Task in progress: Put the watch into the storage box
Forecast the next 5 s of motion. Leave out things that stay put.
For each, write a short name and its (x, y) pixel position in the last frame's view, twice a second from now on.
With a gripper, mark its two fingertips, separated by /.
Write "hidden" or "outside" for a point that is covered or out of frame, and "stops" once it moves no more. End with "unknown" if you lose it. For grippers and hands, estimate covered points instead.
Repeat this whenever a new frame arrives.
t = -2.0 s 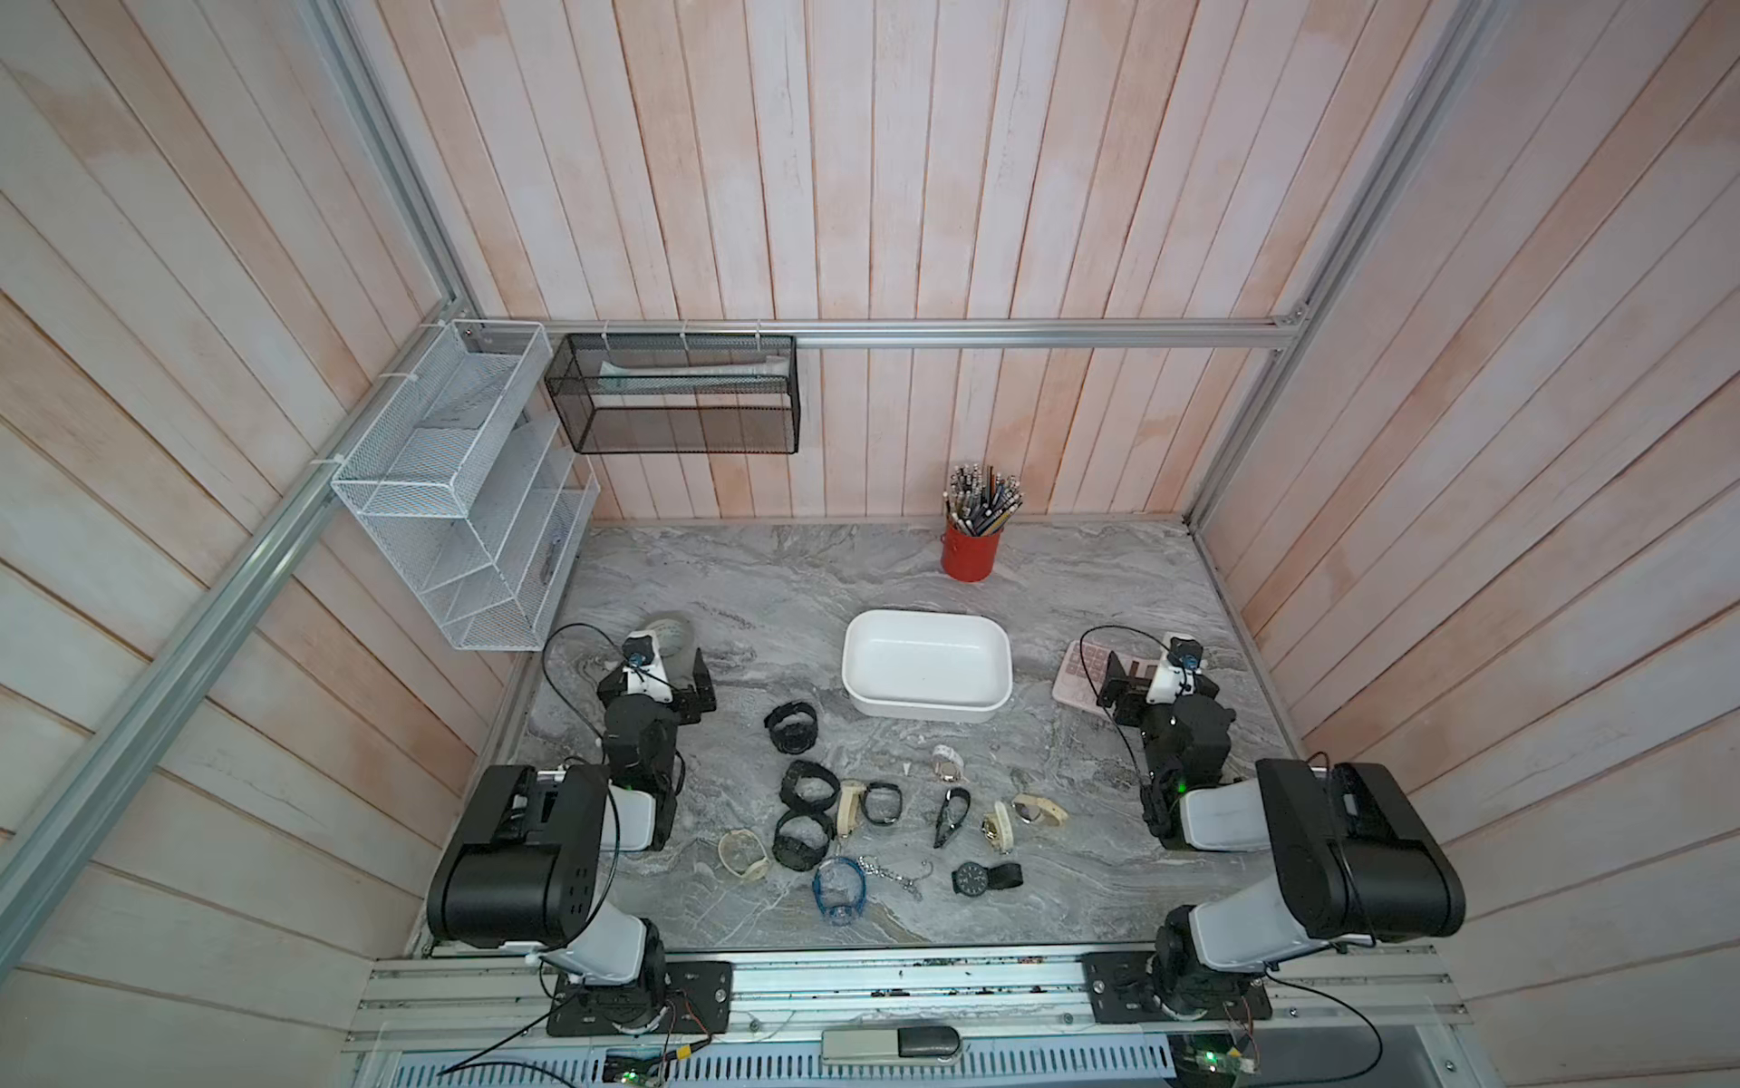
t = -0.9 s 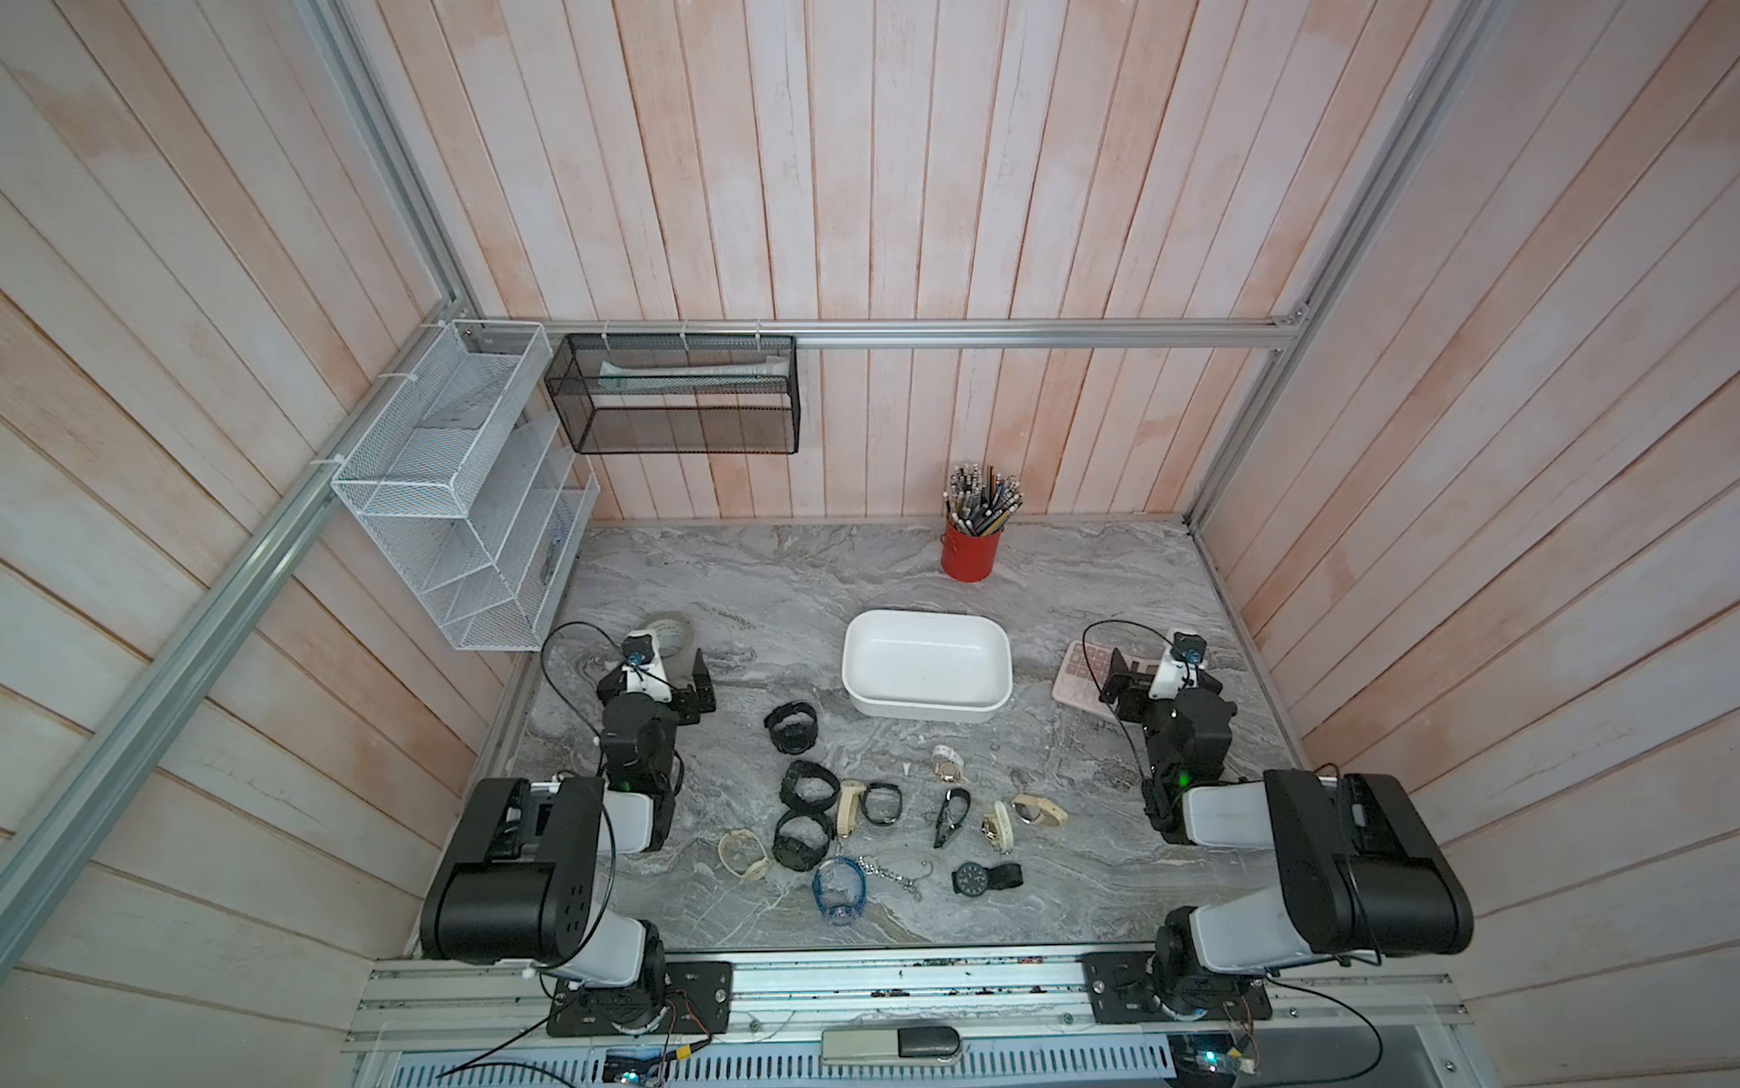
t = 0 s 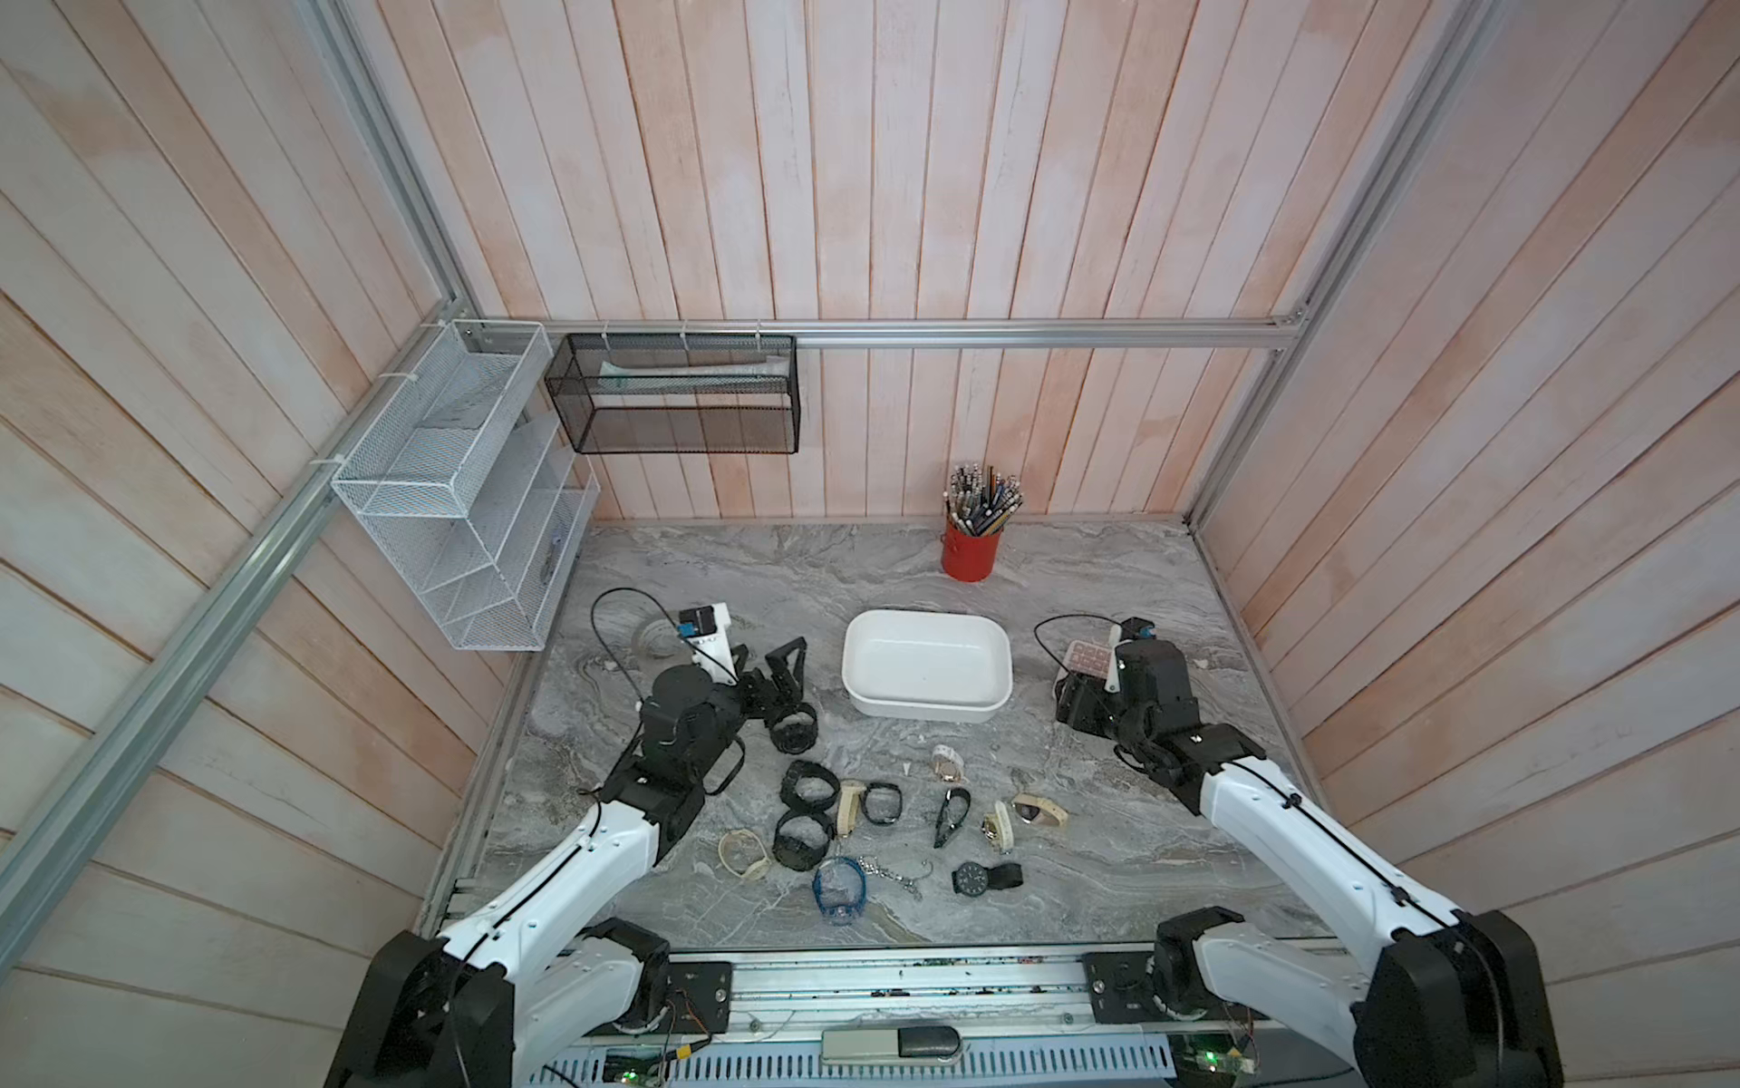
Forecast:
beige watch: (1041, 808) (1041, 808) hidden hidden hidden hidden hidden (1019, 756) (1017, 751) stops
left gripper: (764, 653)/(802, 639) (821, 672)/(856, 661) (821, 669)/(856, 658) (816, 667)/(849, 656) (810, 665)/(842, 653) (805, 664)/(835, 650) (801, 660)/(829, 649) (798, 657)/(823, 648) (797, 656)/(821, 647) stops
right gripper: (1060, 680)/(1060, 718) (1039, 745)/(1033, 789) (1030, 783)/(1028, 819) (1022, 760)/(1022, 788) (1014, 736)/(1017, 757) (1006, 713)/(1011, 726) (1015, 730)/(1019, 743) (1024, 747)/(1027, 760) stops

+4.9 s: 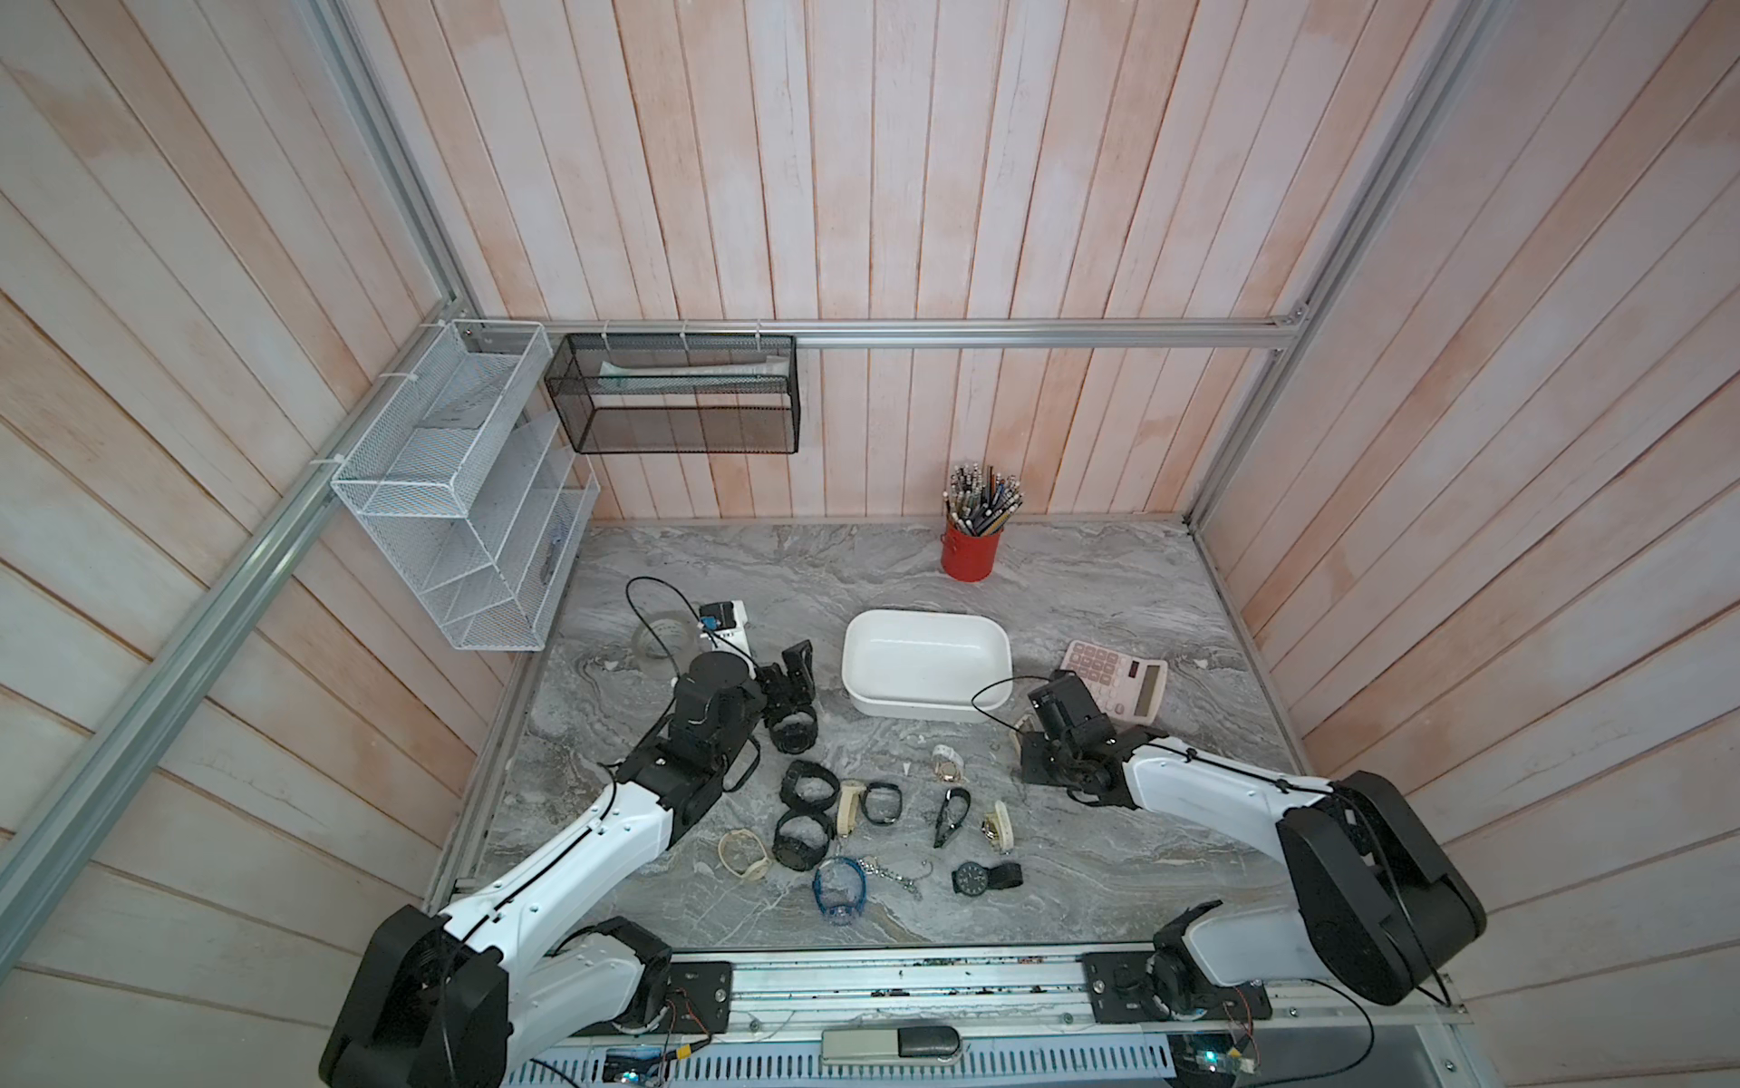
beige watch: (1022, 751) (1044, 672) (991, 640) (965, 653) stops
left gripper: (786, 650)/(810, 642) (778, 647)/(802, 639) (770, 648)/(794, 637) (764, 649)/(786, 639) (761, 650)/(783, 639) (758, 661)/(779, 654) (751, 670)/(771, 676) (761, 670)/(776, 699) (772, 693)/(781, 716) (778, 704)/(783, 715) (784, 686)/(789, 697)
right gripper: (1022, 751)/(1025, 764) (1044, 694)/(1044, 707) (990, 649)/(993, 663) (963, 656)/(965, 669) (949, 654)/(954, 679) (962, 636)/(969, 674) (962, 622)/(973, 666) stops

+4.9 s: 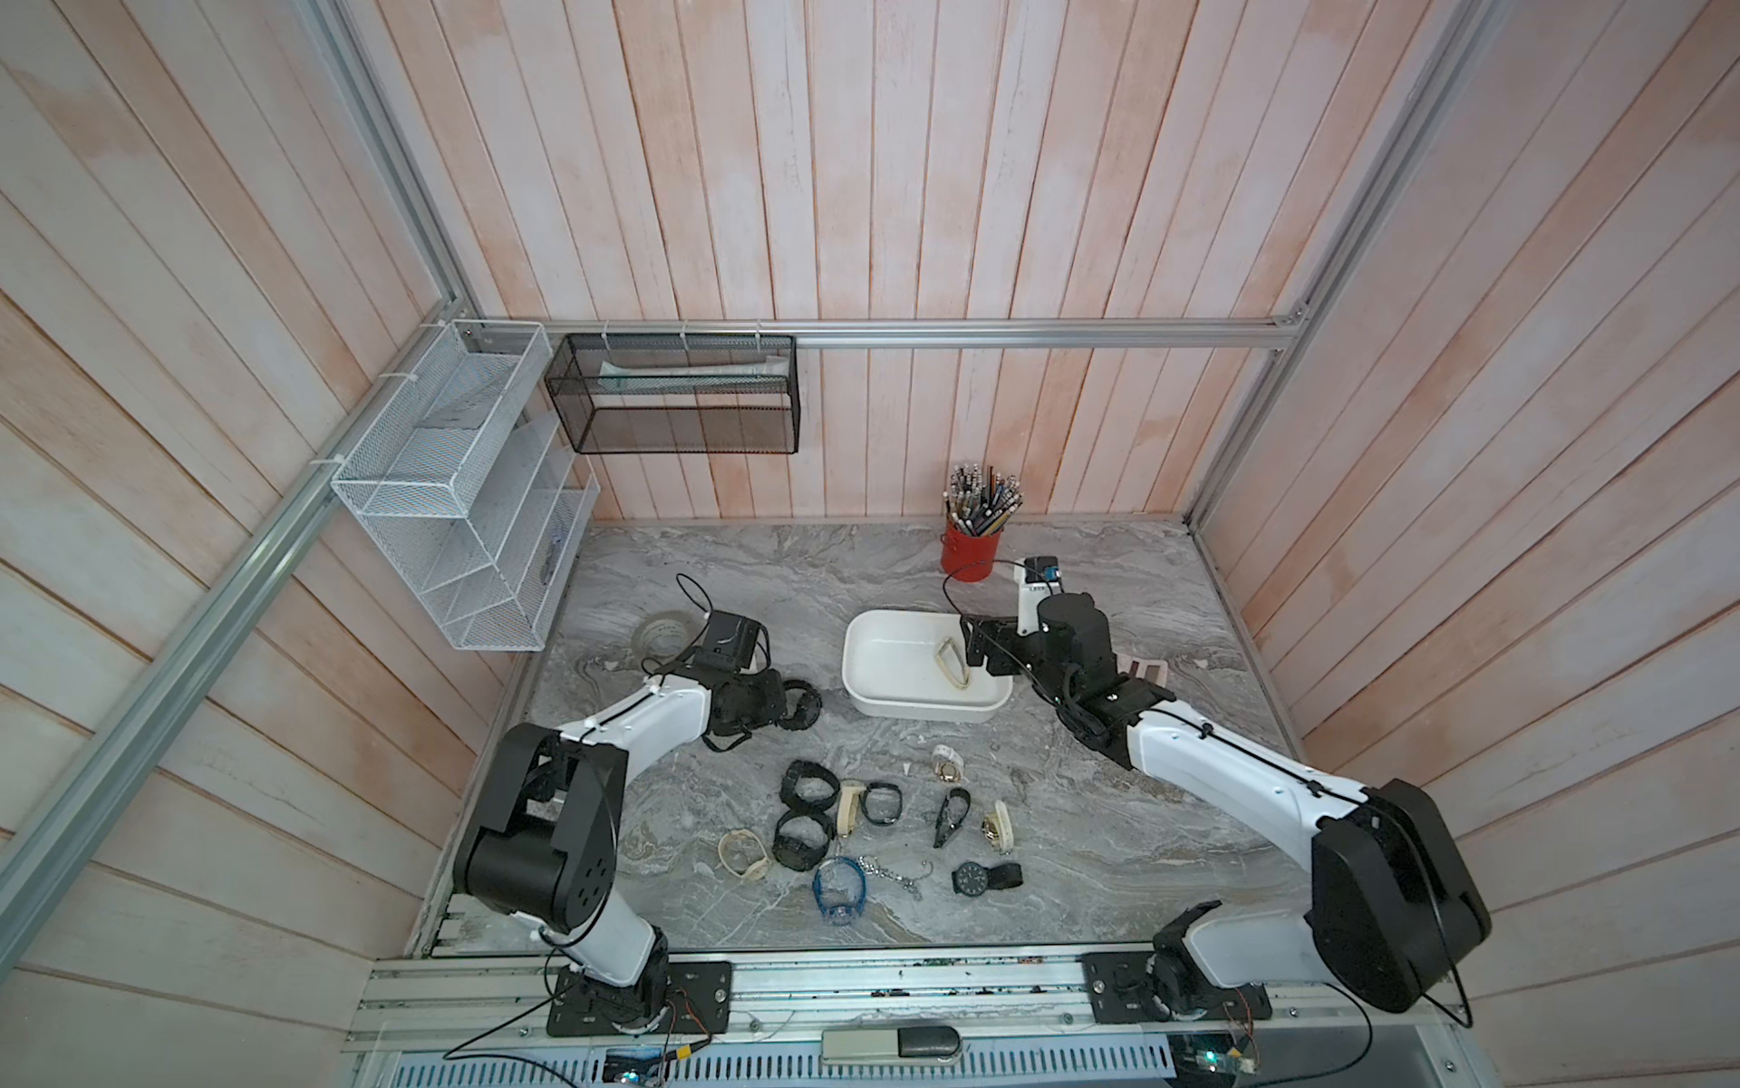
chunky black watch: (797, 704) (827, 661) (880, 640) (893, 637) (892, 646) stops
left gripper: (778, 694)/(783, 704) (808, 655)/(814, 666) (869, 638)/(874, 648) (887, 632)/(892, 643) (891, 640)/(897, 651) (899, 611)/(900, 650) (847, 650)/(844, 696) (823, 642)/(821, 694) stops
right gripper: (962, 620)/(971, 664) (962, 620)/(971, 664) (968, 618)/(973, 661) (968, 617)/(973, 661) (970, 617)/(976, 663) (971, 620)/(976, 664) (972, 625)/(978, 671) (958, 668)/(964, 711) (971, 769)/(982, 811) (976, 796)/(984, 825) (982, 821)/(987, 836)

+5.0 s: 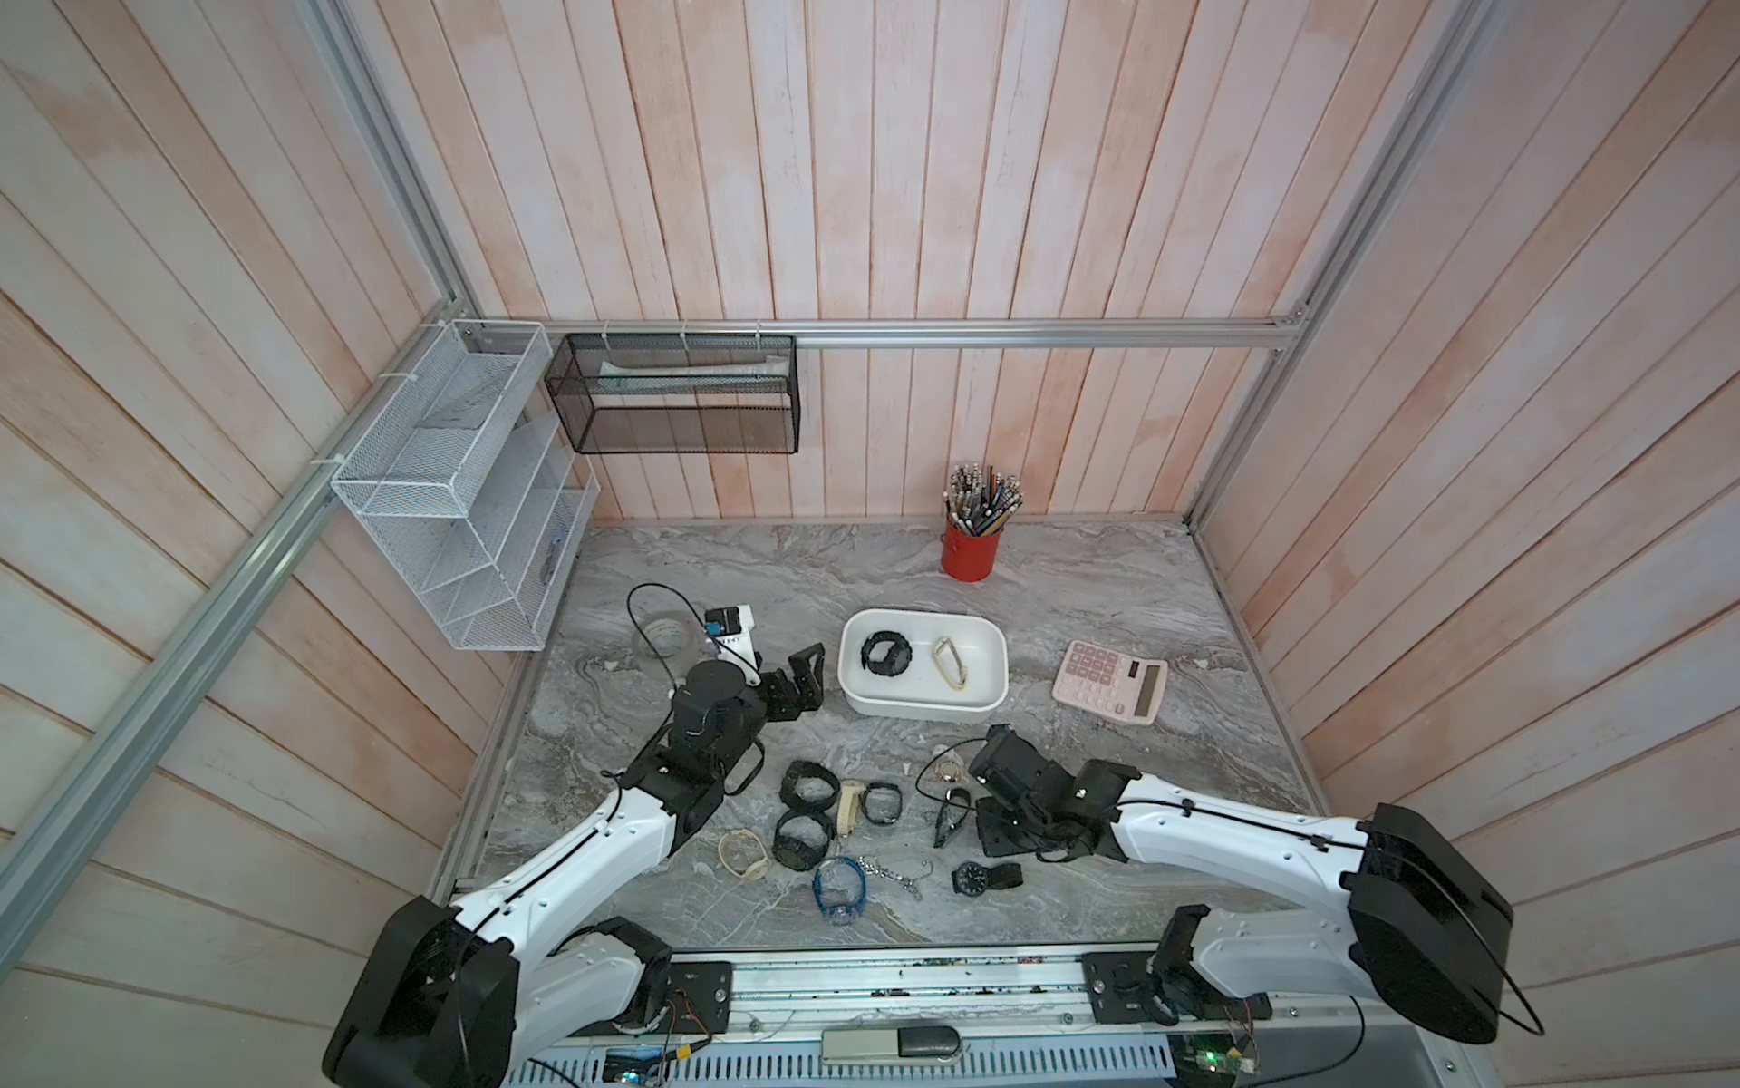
left gripper: (818, 647)/(818, 699) (818, 647)/(818, 699) (818, 647)/(818, 699) (818, 647)/(818, 699) (818, 647)/(816, 699) (822, 643)/(820, 695) (836, 639)/(831, 691) (878, 677)/(860, 726) (939, 716)/(918, 759) (954, 736)/(934, 777) (957, 745)/(938, 778)
right gripper: (982, 821)/(987, 835) (976, 786)/(982, 800) (987, 688)/(990, 702) (972, 656)/(975, 670) (960, 655)/(963, 669) (953, 646)/(960, 676) (962, 590)/(967, 632) (988, 620)/(991, 666) (995, 623)/(997, 667) stops

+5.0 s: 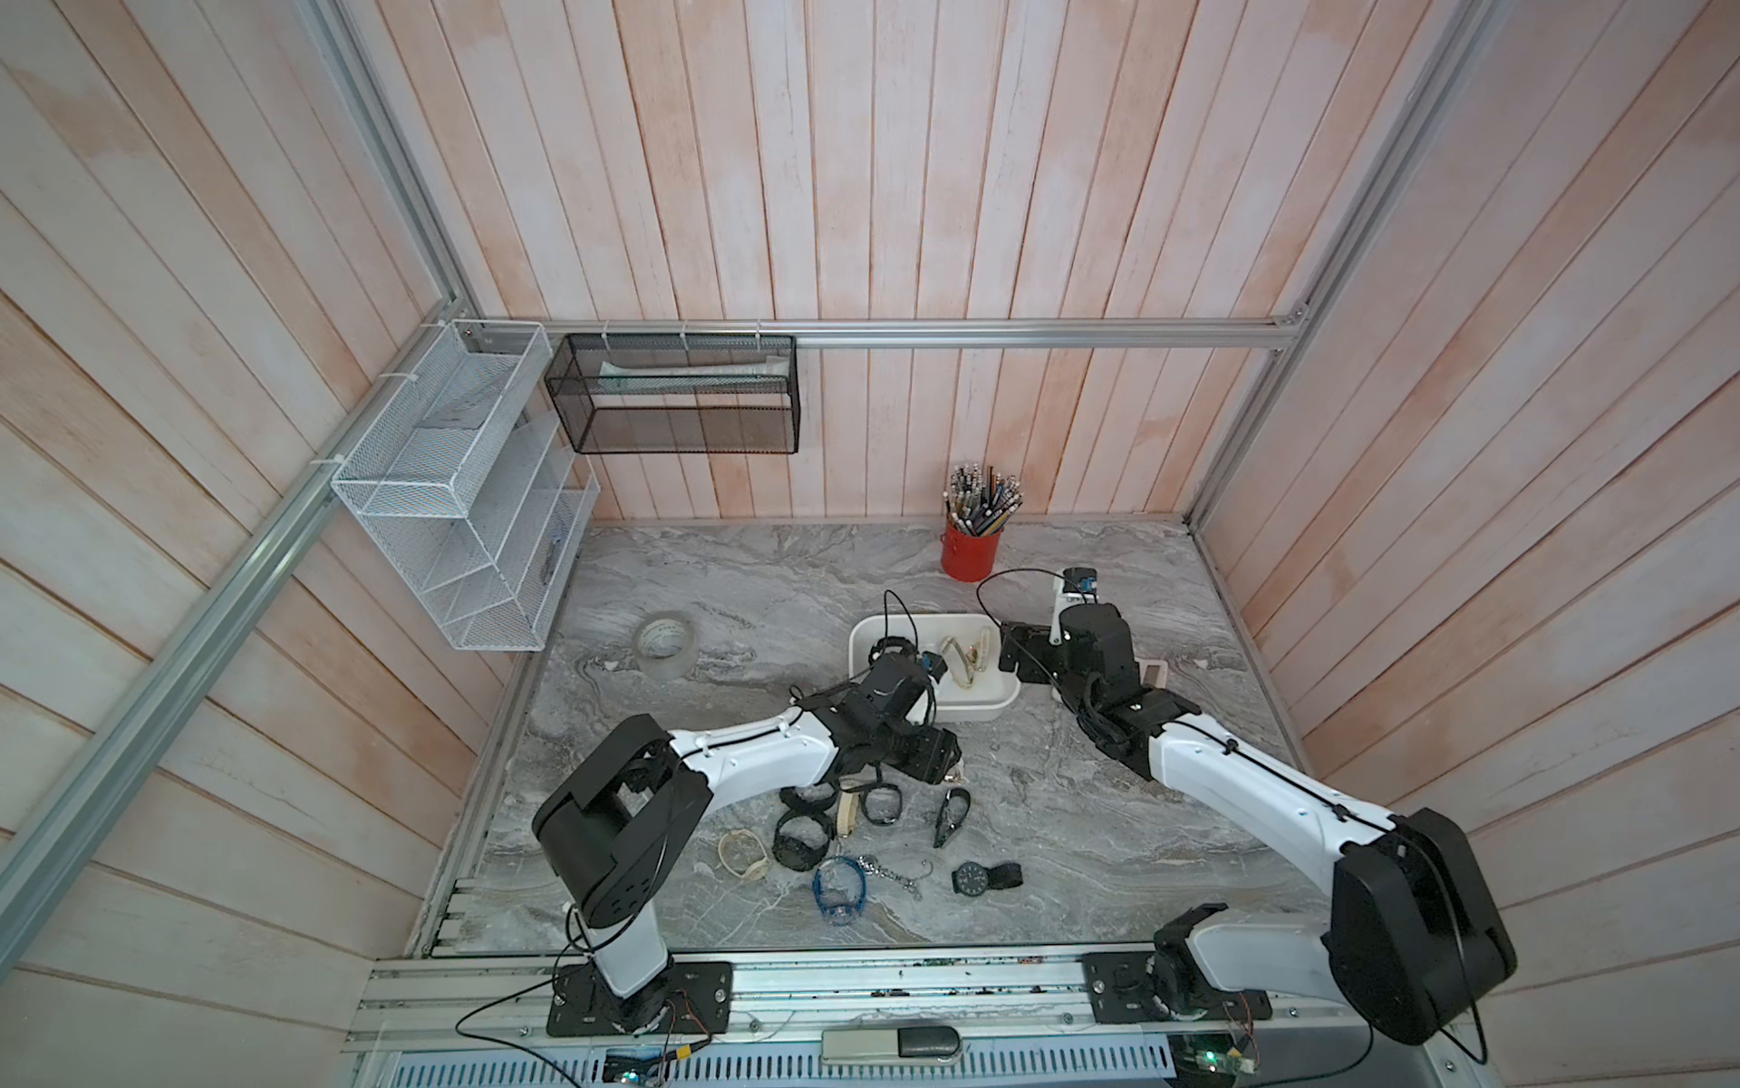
small rose gold watch: (946, 762) (946, 762) (946, 747) (944, 686) hidden hidden (924, 680) stops
left gripper: (957, 745)/(938, 778) (946, 756)/(938, 767) (946, 742)/(938, 753) (946, 675)/(938, 686) (938, 652)/(930, 663) (938, 660)/(930, 671) (951, 643)/(937, 676) (939, 626)/(918, 673) (892, 645)/(874, 694) (878, 641)/(864, 693) (878, 648)/(862, 700)
right gripper: (1003, 626)/(1003, 669) (1003, 626)/(1003, 669) (1003, 626)/(1003, 669) (1007, 624)/(1007, 669) (1011, 623)/(1009, 669) (1011, 623)/(1009, 669) (1011, 623)/(1009, 669) (1009, 623)/(1009, 669) (1004, 627)/(1004, 671) (1001, 713)/(1014, 756) (984, 820)/(1000, 858)

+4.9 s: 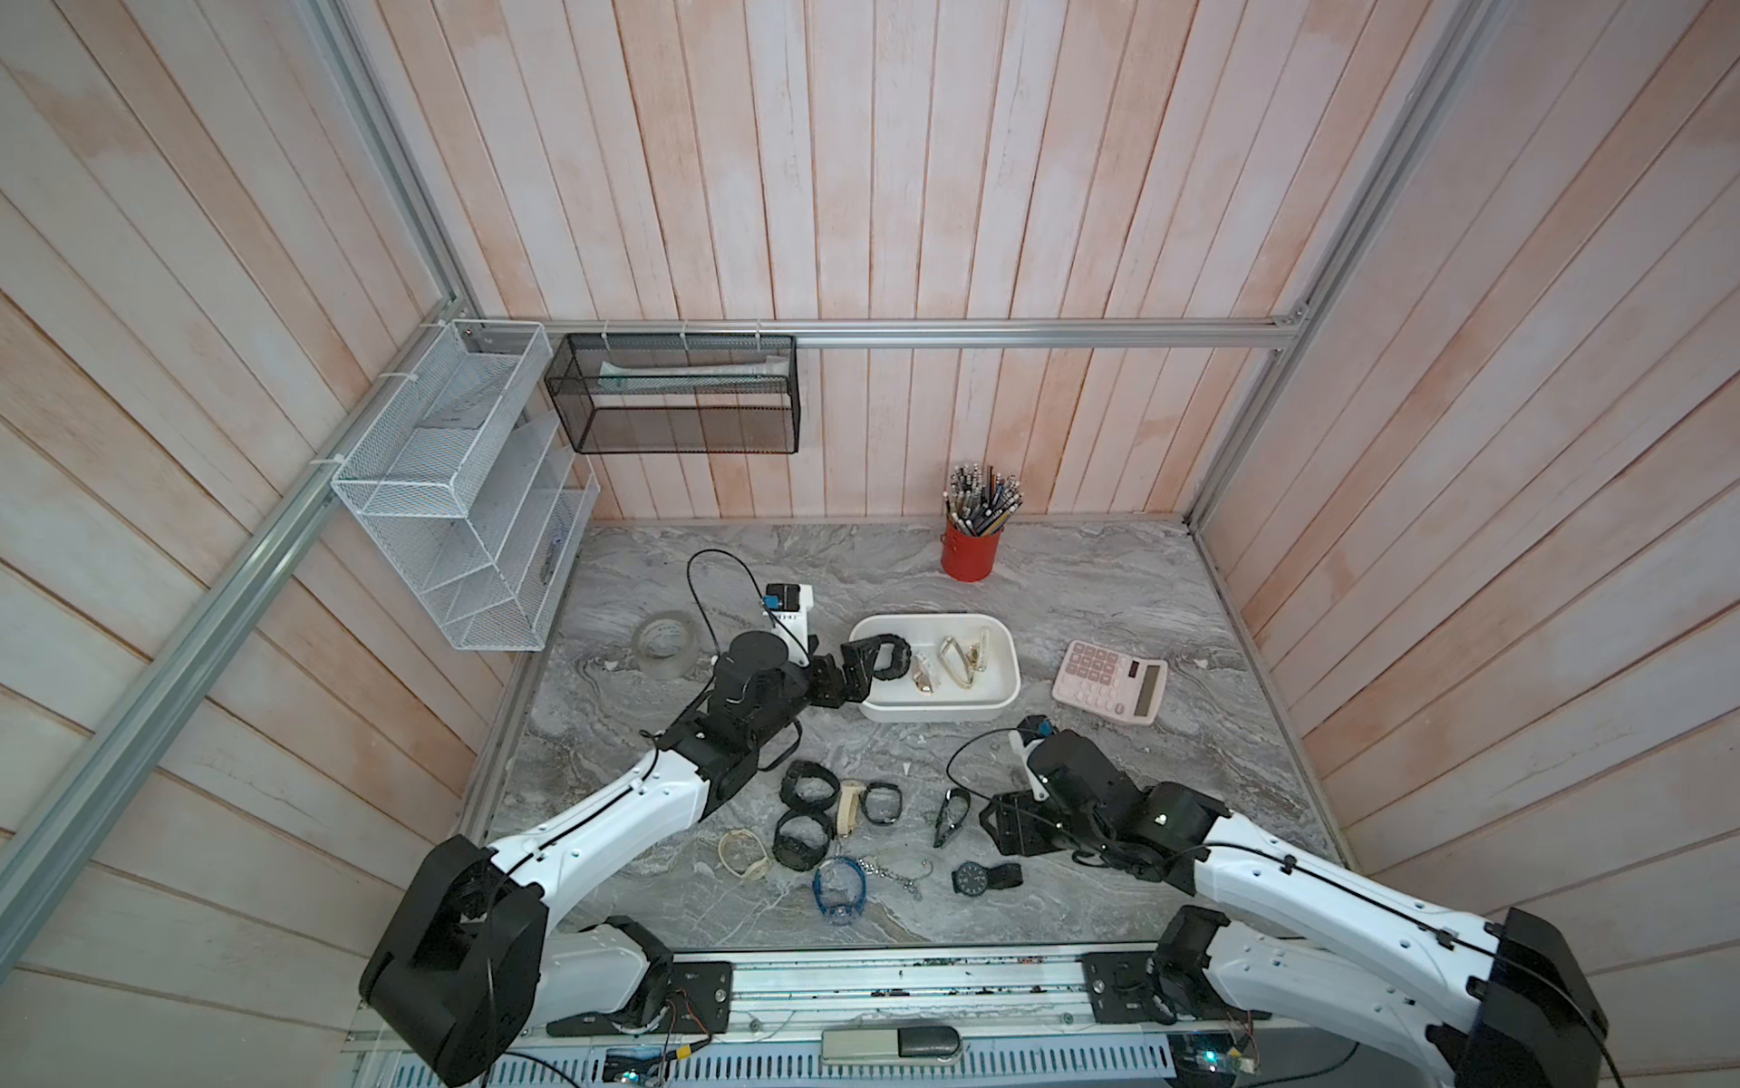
black round-faced watch: (987, 879) (987, 879) (987, 879) (997, 835) (1008, 763) (1005, 675) (985, 657) (975, 676) (971, 692) stops
left gripper: (878, 647)/(862, 699) (876, 650)/(862, 701) (875, 650)/(862, 704) (875, 650)/(862, 704) (874, 650)/(861, 703) (864, 653)/(852, 706) (849, 663)/(844, 715) (847, 670)/(843, 720) (848, 673)/(843, 723) (840, 675)/(837, 726) (779, 723)/(788, 768)
right gripper: (982, 813)/(1000, 851) (996, 847)/(998, 883) (995, 868)/(998, 884) (1003, 827)/(1006, 841) (1012, 756)/(1015, 769) (1008, 670)/(1011, 683) (986, 652)/(989, 665) (975, 669)/(978, 683) (968, 659)/(975, 686) (965, 627)/(977, 670) (964, 610)/(980, 656)

